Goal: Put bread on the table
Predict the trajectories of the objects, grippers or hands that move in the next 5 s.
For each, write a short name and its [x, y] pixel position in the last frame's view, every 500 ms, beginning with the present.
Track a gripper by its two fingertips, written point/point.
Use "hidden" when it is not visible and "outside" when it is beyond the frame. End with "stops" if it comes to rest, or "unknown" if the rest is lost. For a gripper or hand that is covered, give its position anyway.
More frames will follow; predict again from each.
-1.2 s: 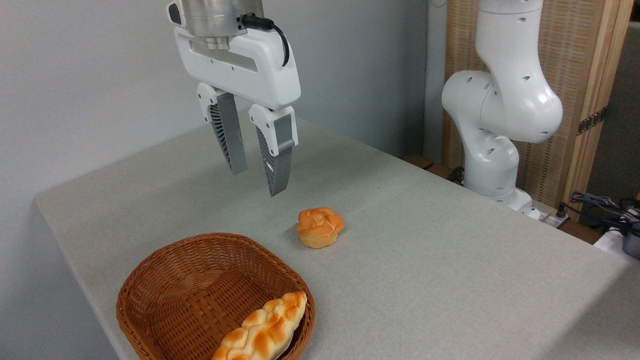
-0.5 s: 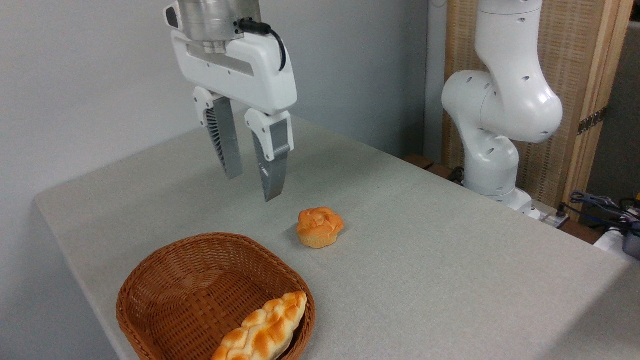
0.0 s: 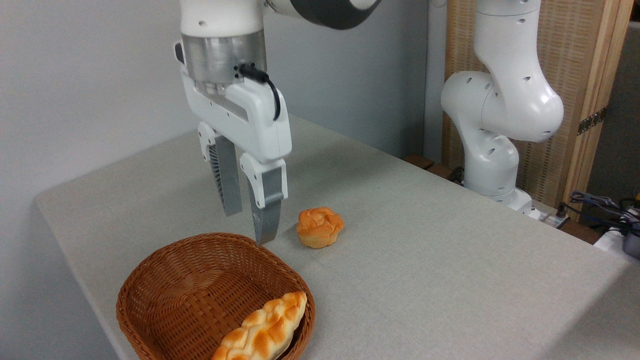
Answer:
long braided bread: [260, 334] [260, 334] [260, 334] [260, 334] [257, 333] [275, 312] [325, 265] [357, 241] [361, 253] [365, 263] [365, 263]
robot gripper: [233, 213]/[265, 242] [245, 272]/[274, 303] [250, 303]/[276, 333] [253, 323]/[275, 349] [253, 323]/[270, 342] [271, 299]/[285, 314] [321, 248]/[336, 261] [346, 218]/[364, 231] [335, 220]/[356, 237] [313, 213]/[337, 233] [263, 178]/[294, 200]

